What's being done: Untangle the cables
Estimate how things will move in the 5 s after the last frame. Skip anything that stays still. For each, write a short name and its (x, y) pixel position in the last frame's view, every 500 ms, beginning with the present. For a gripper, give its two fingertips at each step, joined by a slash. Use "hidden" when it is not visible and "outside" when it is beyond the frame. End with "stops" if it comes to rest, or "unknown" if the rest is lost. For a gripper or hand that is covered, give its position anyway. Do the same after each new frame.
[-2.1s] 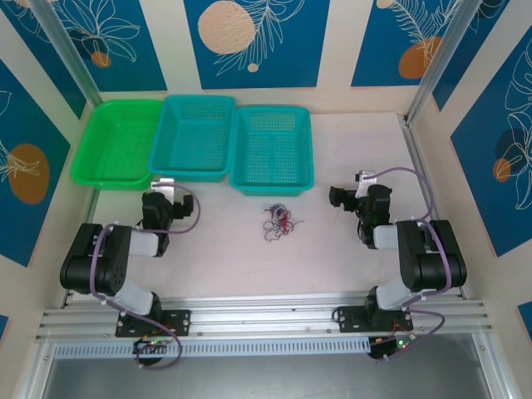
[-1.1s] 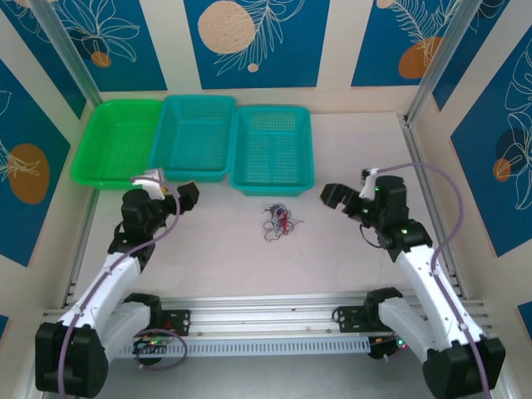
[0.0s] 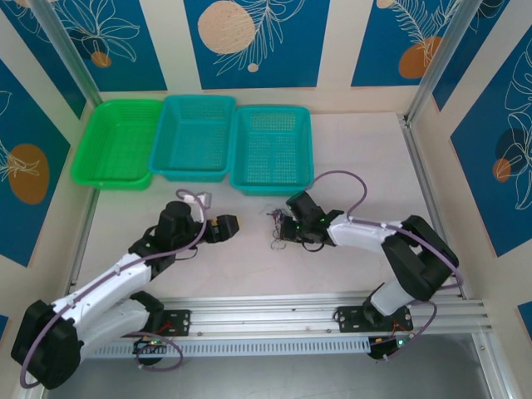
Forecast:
white cable: (275, 222) (262, 228) (254, 229) (254, 229) (253, 229) (253, 229) (257, 225) (261, 221) (265, 219) (266, 226) (242, 238)
white cable: (278, 225) (264, 231) (258, 234) (263, 233) (269, 232) (274, 232) (273, 230) (273, 227) (273, 227) (282, 238) (244, 248)
white cable: (279, 226) (265, 232) (258, 234) (264, 234) (270, 233) (275, 233) (274, 230) (273, 228) (274, 228) (283, 239) (244, 249)
dark purple cables: (279, 227) (264, 231) (258, 231) (263, 231) (268, 232) (273, 232) (271, 227) (269, 221) (269, 220) (277, 233) (243, 247)
red cable: (283, 222) (267, 225) (260, 225) (264, 226) (267, 227) (271, 229) (269, 222) (267, 216) (267, 215) (272, 233) (240, 241)
robot's left gripper: (221, 223)/(239, 221) (233, 226)/(248, 220) (232, 221)/(239, 217) (233, 217)/(238, 212) (225, 213)/(225, 213) (200, 218)/(200, 218) (211, 220)/(213, 221) (224, 216)/(234, 231) (244, 195)/(257, 218) (247, 203)/(247, 203) (243, 222)/(243, 222)
robot's right gripper: (284, 231)/(285, 232) (271, 238)/(272, 238) (263, 239)/(264, 239) (257, 235)/(258, 235) (258, 234)/(259, 234) (282, 239)/(283, 239) (277, 225)/(278, 225) (279, 218)/(280, 218) (275, 225)/(276, 225) (296, 228)/(300, 230) (295, 242)/(306, 244)

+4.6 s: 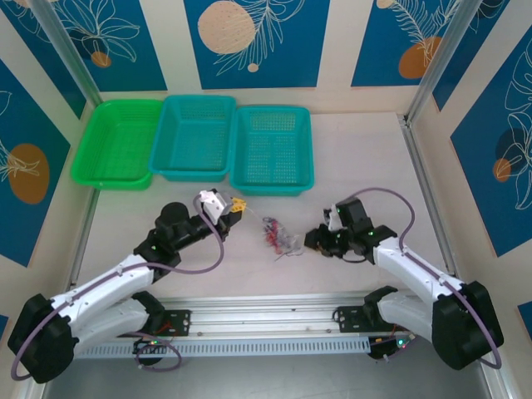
white cable: (267, 227) (236, 241) (238, 245) (242, 241) (253, 233) (263, 226) (272, 219) (277, 218) (267, 224) (256, 230) (233, 213)
white cable: (283, 240) (234, 250) (249, 249) (279, 244) (327, 235) (333, 220) (309, 202) (297, 208) (332, 225) (351, 237) (345, 239)
white cable: (284, 241) (234, 251) (250, 250) (280, 245) (329, 236) (335, 222) (313, 203) (300, 209) (334, 226) (352, 238) (347, 240)
dark purple cables: (278, 236) (234, 249) (249, 250) (279, 245) (326, 234) (332, 220) (311, 202) (299, 209) (332, 225) (349, 236) (345, 239)
red cable: (274, 236) (232, 243) (253, 250) (285, 246) (334, 237) (342, 220) (321, 198) (307, 203) (340, 225) (357, 240) (351, 242)
robot's left gripper: (245, 203)/(245, 203) (242, 222)/(242, 222) (224, 237)/(224, 237) (205, 237)/(205, 237) (187, 230)/(187, 230) (200, 233)/(206, 234) (232, 219)/(247, 241) (282, 219)/(290, 250) (286, 217)/(286, 217) (243, 200)/(243, 200) (231, 204)/(231, 204)
robot's right gripper: (303, 242)/(308, 244) (284, 238)/(295, 240) (249, 238)/(264, 241) (259, 245)/(259, 245) (338, 229)/(339, 230) (343, 225)/(344, 225) (323, 201)/(323, 201) (307, 205)/(308, 206) (319, 207)/(321, 208) (357, 235)/(359, 238) (327, 204)/(349, 218)

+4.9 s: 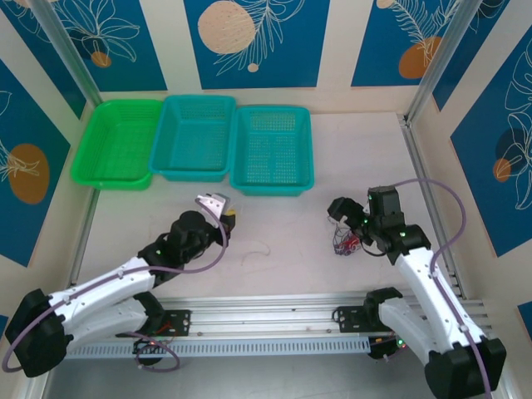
white cable: (244, 234) (192, 133) (156, 90) (140, 116) (122, 124) (100, 143) (115, 153) (127, 155) stops
white cable: (345, 239) (345, 239) (345, 239) (345, 239) (345, 239) (345, 239) (345, 239) (345, 239) (343, 239) (328, 234) (296, 217)
white cable: (347, 240) (347, 240) (347, 240) (347, 240) (347, 240) (347, 240) (347, 240) (347, 240) (345, 241) (332, 238) (305, 223)
dark purple cables: (345, 239) (346, 239) (346, 239) (346, 239) (346, 239) (346, 239) (346, 239) (346, 239) (344, 239) (329, 233) (299, 221)
red cable: (351, 242) (352, 241) (352, 241) (352, 241) (352, 241) (352, 241) (352, 241) (352, 241) (350, 242) (337, 239) (311, 223)
robot's left gripper: (233, 211)/(233, 211) (192, 85)/(192, 85) outside (120, 41)/(120, 41) (60, 45)/(60, 45) (70, 60)/(70, 60) (76, 94)/(100, 84) (115, 60)/(144, 56) (227, 129)/(250, 140) (236, 183)/(257, 194) (246, 195)/(263, 200)
robot's right gripper: (333, 209)/(354, 225) (313, 202)/(334, 215) (303, 193)/(325, 208) (302, 192)/(324, 206) (300, 190)/(322, 204) (297, 190)/(319, 205) (297, 192)/(319, 206) (320, 189)/(342, 206) (337, 223)/(358, 241) (338, 234)/(339, 235) (309, 215)/(311, 215)

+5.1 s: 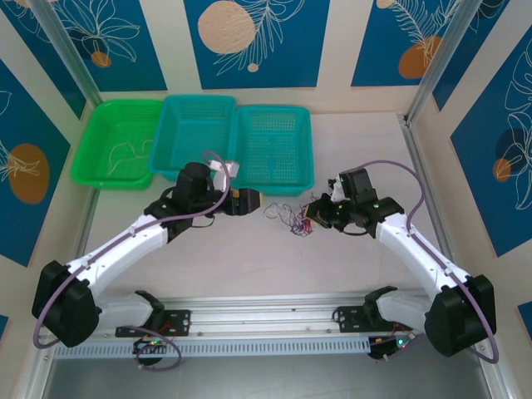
white cable: (288, 214) (277, 204) (274, 204) (283, 206) (291, 208) (291, 206) (290, 204) (290, 207) (290, 216) (289, 225) (285, 227)
white cable: (299, 219) (293, 210) (288, 209) (327, 210) (354, 213) (331, 208) (309, 202) (301, 204) (314, 217) (328, 229) (328, 232)
dark purple cables: (293, 218) (288, 212) (284, 212) (323, 209) (349, 210) (327, 209) (305, 207) (295, 210) (304, 219) (312, 228) (309, 231)
red cable: (306, 219) (299, 210) (295, 209) (335, 210) (361, 213) (338, 207) (316, 201) (309, 202) (324, 216) (340, 229) hidden
robot's left gripper: (247, 197)/(263, 198) (253, 216)/(259, 210) (262, 207)/(262, 207) (241, 197)/(241, 197) (221, 197)/(222, 197) (263, 221)/(271, 236) (276, 213)/(281, 229) (278, 214)/(278, 214) (255, 220)/(255, 220) (244, 216)/(244, 216) (257, 222)/(257, 222)
robot's right gripper: (307, 214)/(308, 215) (301, 205)/(302, 206) (295, 205)/(296, 206) (354, 201)/(355, 202) (366, 207)/(367, 209) (325, 186)/(326, 187) (301, 190)/(302, 190) (320, 197)/(321, 198) (362, 225)/(363, 227) (359, 217)/(367, 229) (276, 219)/(296, 216)

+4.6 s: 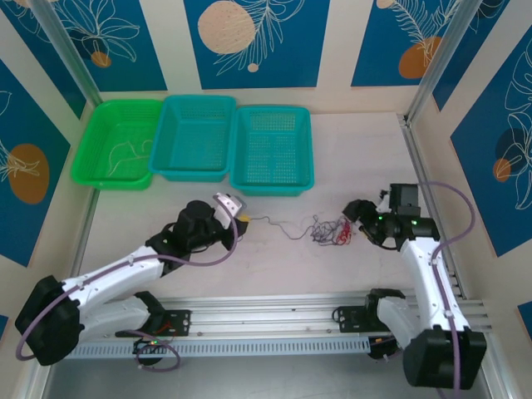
white cable: (289, 227) (284, 227) (268, 220) (236, 199) (205, 179) (187, 152) (169, 126) (147, 134) (125, 143) (108, 126) (115, 151)
white cable: (331, 232) (327, 232) (326, 232) (331, 234) (337, 235) (340, 235) stops
dark purple cables: (314, 230) (308, 232) (309, 232) (320, 232) (331, 231) (336, 231) stops
red cable: (343, 232) hidden hidden hidden (347, 238) (352, 238) stops
robot's left gripper: (249, 219)/(249, 219) (257, 221)/(257, 221) (252, 216)/(252, 216) (224, 188)/(224, 188) (183, 171)/(183, 171) (163, 152)/(163, 152) (134, 90)/(134, 90) (110, 76)/(110, 76) (102, 118)/(114, 112) (87, 100)/(113, 88) (104, 143)/(129, 131)
robot's right gripper: (346, 213)/(360, 226) (266, 220)/(285, 216) (284, 215)/(285, 215) (323, 223)/(335, 228) (352, 229)/(352, 229) (362, 230)/(362, 231) (360, 229)/(360, 230) stops

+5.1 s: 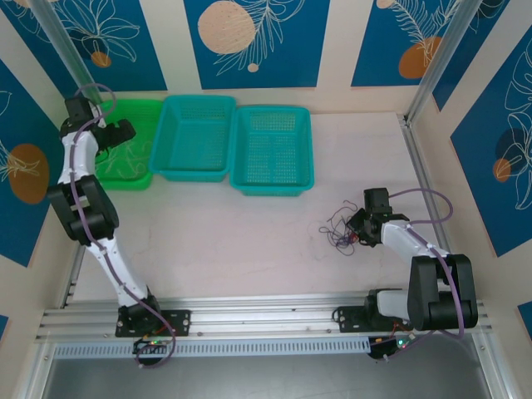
white cable: (343, 234) (335, 236) (322, 230) (310, 223) (306, 214) (305, 211) (318, 212) (305, 217) (282, 222) (269, 224) (278, 227)
dark purple cables: (339, 231) (333, 233) (320, 227) (309, 220) (306, 214) (307, 210) (337, 211) (344, 226) (340, 233) (350, 232) (346, 232)
red cable: (354, 237) (346, 237) (332, 217) (321, 198) (316, 187) (318, 184) (368, 195) (386, 222) (387, 228) (385, 230) (374, 226)
robot's left gripper: (105, 147)/(130, 134) (114, 111)/(140, 102) (226, 178)/(244, 191) (260, 220)/(268, 246) (282, 218)/(288, 245) (294, 220)/(295, 224) (281, 223)/(281, 223) (246, 215)/(246, 215) (232, 217)/(233, 218) (231, 217)/(231, 217) (249, 215)/(259, 228)
robot's right gripper: (357, 228)/(358, 228) (349, 228)/(349, 229) (336, 210)/(336, 210) (322, 197)/(323, 197) (318, 187)/(318, 187) (319, 185)/(320, 185) (373, 191)/(374, 191) (391, 223)/(391, 223) (400, 222)/(400, 222) (391, 228)/(391, 229) (376, 224)/(376, 225)

